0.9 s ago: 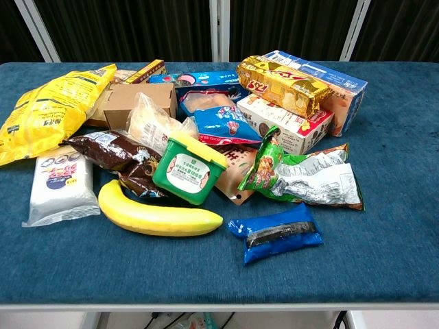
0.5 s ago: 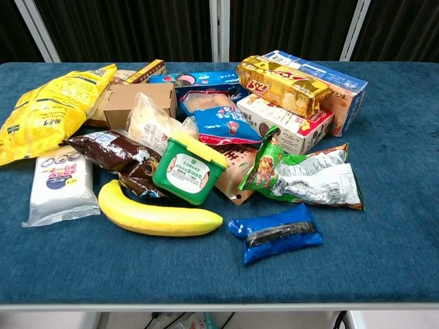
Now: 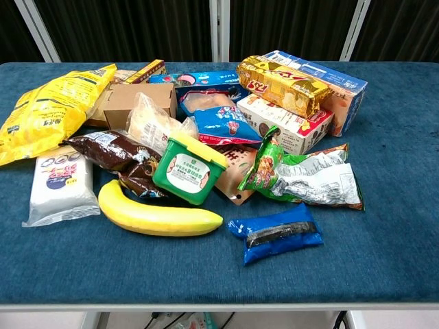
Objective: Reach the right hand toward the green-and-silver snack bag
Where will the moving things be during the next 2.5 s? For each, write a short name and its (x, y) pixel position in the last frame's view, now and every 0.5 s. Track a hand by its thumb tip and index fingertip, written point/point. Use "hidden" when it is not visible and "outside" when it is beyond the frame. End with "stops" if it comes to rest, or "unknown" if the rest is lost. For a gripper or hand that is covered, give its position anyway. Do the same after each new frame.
green-and-silver snack bag: (305, 175) (305, 175) (305, 175) (305, 178) (303, 186) (307, 191)
silver-and-black robot hand: outside (383, 191)/(338, 95) (312, 203)/(273, 115) (293, 207)/(255, 131) (288, 201)/(262, 150) (285, 191)/(271, 149)

